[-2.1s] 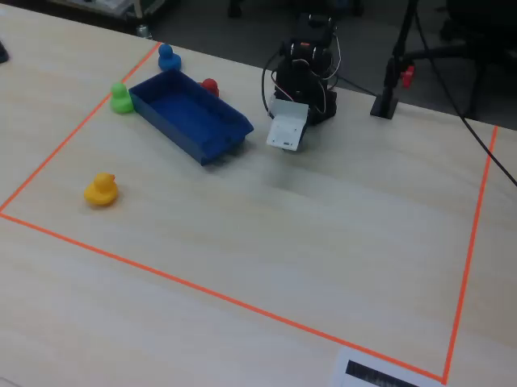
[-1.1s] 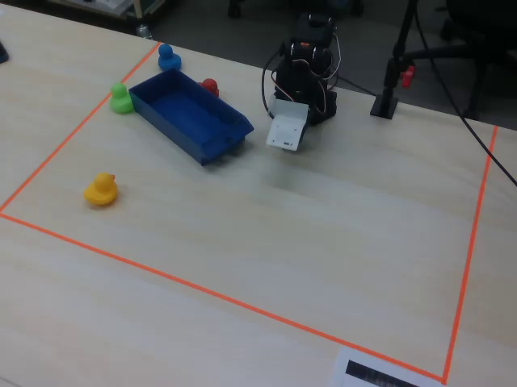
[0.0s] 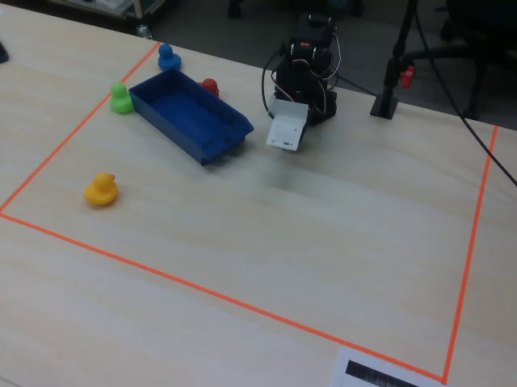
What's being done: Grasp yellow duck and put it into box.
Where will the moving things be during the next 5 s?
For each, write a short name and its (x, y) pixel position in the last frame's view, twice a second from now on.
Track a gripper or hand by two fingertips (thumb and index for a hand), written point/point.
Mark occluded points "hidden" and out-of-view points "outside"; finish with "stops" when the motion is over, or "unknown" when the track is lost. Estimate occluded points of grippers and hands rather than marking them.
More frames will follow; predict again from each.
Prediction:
gripper: (287, 151)/(287, 151) (287, 151)/(287, 151) (287, 151)/(287, 151) (286, 157)/(289, 158) (267, 146)/(280, 148) (191, 132)/(226, 157) (143, 141)/(163, 166) (102, 149)/(113, 178) (98, 167)/(104, 199) (90, 174)/(96, 207) (92, 185)/(103, 212)

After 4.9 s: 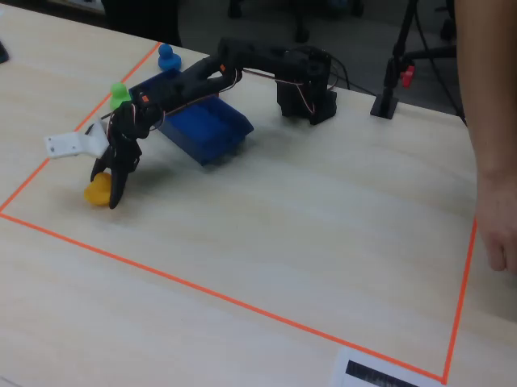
yellow rubber duck: (101, 189) (96, 182) (98, 154) (120, 82) (160, 64) (179, 81) (175, 89) (177, 123) stops
human hand: (498, 268)/(513, 271) (496, 257)/(513, 260) outside outside outside outside outside outside outside outside outside
gripper: (91, 183)/(101, 215) (93, 185)/(97, 194) (97, 162)/(97, 165) (120, 86)/(119, 88) (176, 72)/(174, 74) (180, 86)/(179, 89) (178, 94)/(176, 99) (177, 93)/(173, 106) (181, 93)/(181, 93) (254, 143)/(254, 143) (283, 152)/(283, 152)

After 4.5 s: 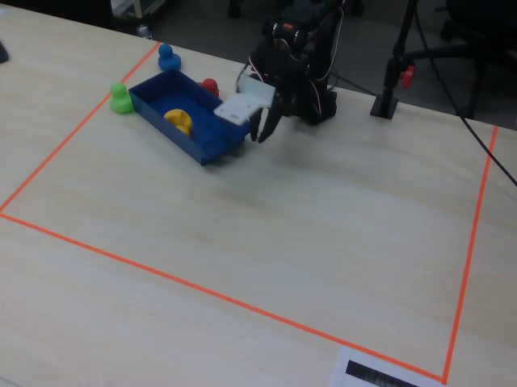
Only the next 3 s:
gripper: (254, 143)/(254, 143) (283, 152)/(283, 152) (284, 151)/(284, 151) (284, 152)/(292, 155) stops

